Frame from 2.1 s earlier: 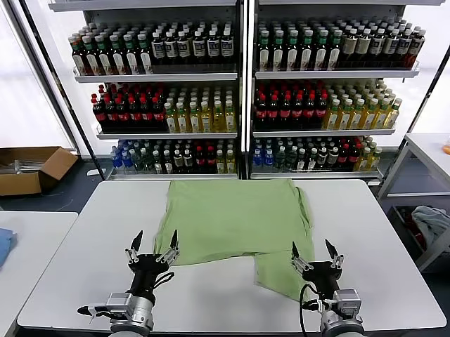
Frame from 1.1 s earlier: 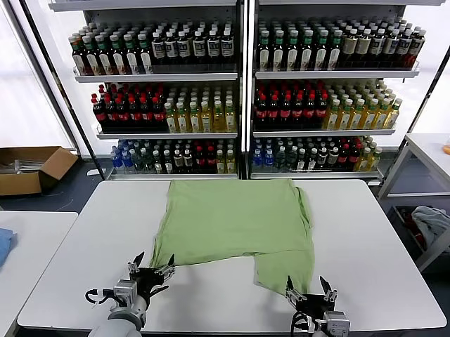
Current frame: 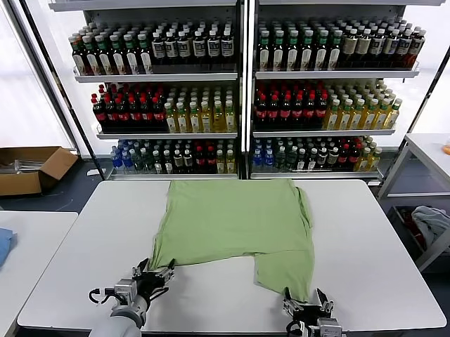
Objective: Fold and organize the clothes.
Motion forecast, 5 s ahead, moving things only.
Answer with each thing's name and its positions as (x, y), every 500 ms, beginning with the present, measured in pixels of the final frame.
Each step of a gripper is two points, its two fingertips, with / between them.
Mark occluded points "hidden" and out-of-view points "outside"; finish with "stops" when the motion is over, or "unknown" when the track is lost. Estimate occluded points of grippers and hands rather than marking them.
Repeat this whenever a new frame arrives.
light green polo shirt: (238, 224) (238, 224) (238, 225) (237, 222) (236, 212) (236, 208) stops
robot's left gripper: (149, 260)/(173, 260) (160, 264)/(168, 264) (166, 264)/(167, 264) (169, 244)/(171, 244) (167, 223)/(169, 223) (171, 213)/(173, 213) (174, 213)/(175, 213) (165, 212)/(176, 211) (157, 218)/(182, 217) (156, 219)/(182, 219) (156, 222)/(181, 221)
robot's right gripper: (314, 291)/(288, 290) (304, 290)/(297, 290) (305, 276)/(303, 276) (312, 247)/(310, 247) (308, 217)/(306, 217) (297, 199)/(295, 199) (292, 200)/(289, 200) (297, 190)/(281, 189) (315, 203)/(289, 200) (327, 216)/(301, 214) (326, 223)/(300, 221)

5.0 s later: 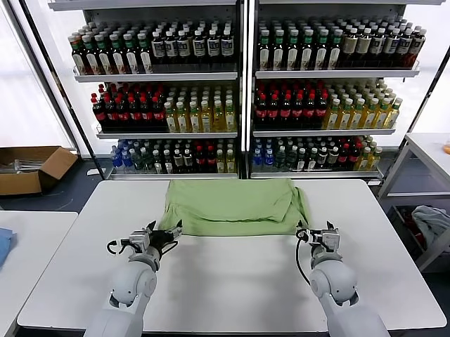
light green polo shirt: (236, 207) (236, 208) (238, 208) (238, 212) (238, 220) (239, 241) (238, 251) stops
robot's left gripper: (156, 222)/(181, 221) (161, 226)/(179, 225) (169, 231)/(172, 231) (166, 235)/(168, 235) (159, 247)/(160, 247) (153, 276)/(154, 276) (151, 290)/(153, 290) (153, 267)/(172, 267) (152, 230)/(182, 233) (162, 207)/(187, 209) (162, 199)/(185, 200)
robot's right gripper: (326, 223)/(300, 221) (319, 228)/(300, 226) (309, 231)/(305, 231) (308, 234)/(306, 234) (319, 250)/(316, 250) (324, 280)/(321, 280) (326, 289)/(318, 289) (349, 260)/(320, 257) (328, 207)/(300, 212) (306, 189)/(283, 194) (294, 182)/(272, 184)

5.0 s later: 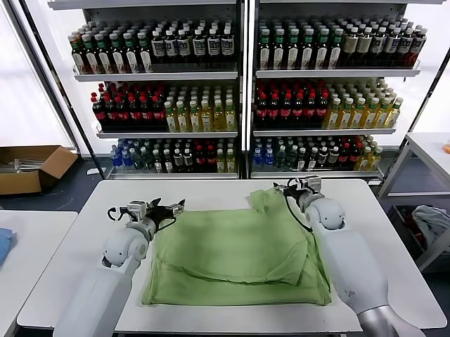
light green polo shirt: (238, 254) (238, 254) (238, 254) (237, 254) (236, 255) (236, 255) (236, 254) (236, 256) (236, 261) (236, 269) (237, 270)
robot's left gripper: (162, 199)/(185, 200) (160, 204)/(182, 205) (161, 210)/(183, 211) (165, 215)/(183, 216) (175, 219)/(179, 219) (174, 213)/(176, 213) (171, 207)/(173, 207) (167, 211)/(168, 211) (163, 221)/(165, 221) (163, 237)/(164, 237) (162, 248)/(163, 248)
robot's right gripper: (294, 182)/(272, 184) (285, 185)/(264, 187) (286, 189)/(266, 190) (285, 193)/(267, 194) (280, 197)/(275, 197) (280, 195)/(279, 195) (283, 189)/(281, 189) (293, 193)/(291, 193) (298, 207)/(296, 207) (307, 227)/(305, 227) (309, 242)/(307, 242)

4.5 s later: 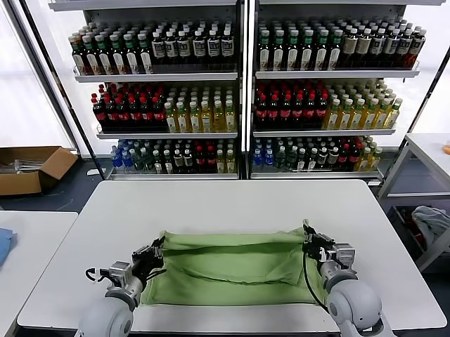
light green polo shirt: (236, 269) (237, 270) (237, 271) (237, 272) (237, 274) (237, 274) (238, 274) (216, 272) (178, 269) (123, 264) (137, 264)
robot's left gripper: (163, 237)/(164, 237) (162, 248)/(163, 248) (165, 253)/(167, 253) (161, 250)/(171, 252) (144, 246)/(171, 248) (144, 256)/(172, 256) (149, 262)/(168, 261) (154, 263)/(158, 263) (118, 257)/(120, 257) (37, 239)/(40, 238) (88, 234)/(90, 234)
robot's right gripper: (307, 227)/(305, 227) (309, 242)/(307, 242) (308, 252)/(306, 252) (314, 259)/(306, 259) (321, 245)/(295, 245) (326, 231)/(295, 231) (326, 229)/(295, 230) (327, 227)/(296, 227) (327, 223)/(296, 224) (323, 222)/(292, 222) (324, 226)/(294, 226)

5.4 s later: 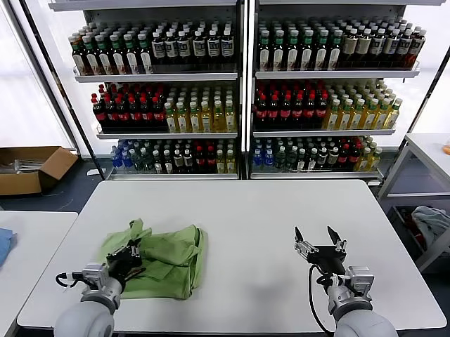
light green polo shirt: (153, 263) (155, 263) (156, 264) (156, 265) (156, 265) (156, 265) (156, 265) (157, 265) (157, 265) (138, 262) (61, 246)
robot's left gripper: (136, 237)/(138, 237) (169, 237)/(171, 237) (183, 242)/(188, 243) (202, 249)/(220, 249) (142, 227)/(169, 224) (112, 244)/(140, 239) (109, 254)/(135, 248) (119, 260)/(142, 255) (128, 260)/(136, 258) (118, 257)/(119, 257) (24, 232)/(26, 232)
robot's right gripper: (327, 229)/(296, 229) (327, 234)/(297, 234) (326, 236)/(296, 236) (325, 237)/(295, 237) (318, 234)/(288, 234) (317, 231)/(287, 232) (316, 233)/(286, 234) (316, 234)/(287, 234) (317, 232)/(288, 232) (318, 229)/(289, 229) (315, 229)/(285, 229)

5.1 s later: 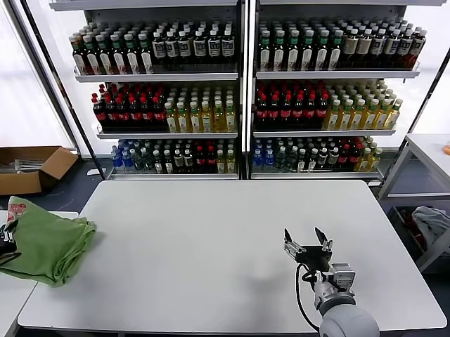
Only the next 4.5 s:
light green polo shirt: (44, 242) (69, 242) (130, 247) (154, 253) (167, 257) (169, 258) (169, 258) (172, 257) (177, 256) (190, 252)
robot's left gripper: (15, 224)/(17, 224) (68, 221)/(70, 221) (159, 241)/(161, 241) (181, 239)/(184, 240) (184, 223)/(204, 224) (135, 223)/(164, 221) (111, 224)/(141, 220) (106, 226)/(137, 221) (106, 228)/(137, 223) (110, 228)/(140, 222)
robot's right gripper: (315, 229)/(285, 230) (318, 235)/(288, 235) (319, 239)/(290, 238) (316, 241)/(287, 241) (304, 241)/(276, 241) (256, 241)/(231, 239) (229, 246)/(204, 245) (216, 253)/(197, 253) (208, 255)/(204, 255) (226, 245)/(225, 245)

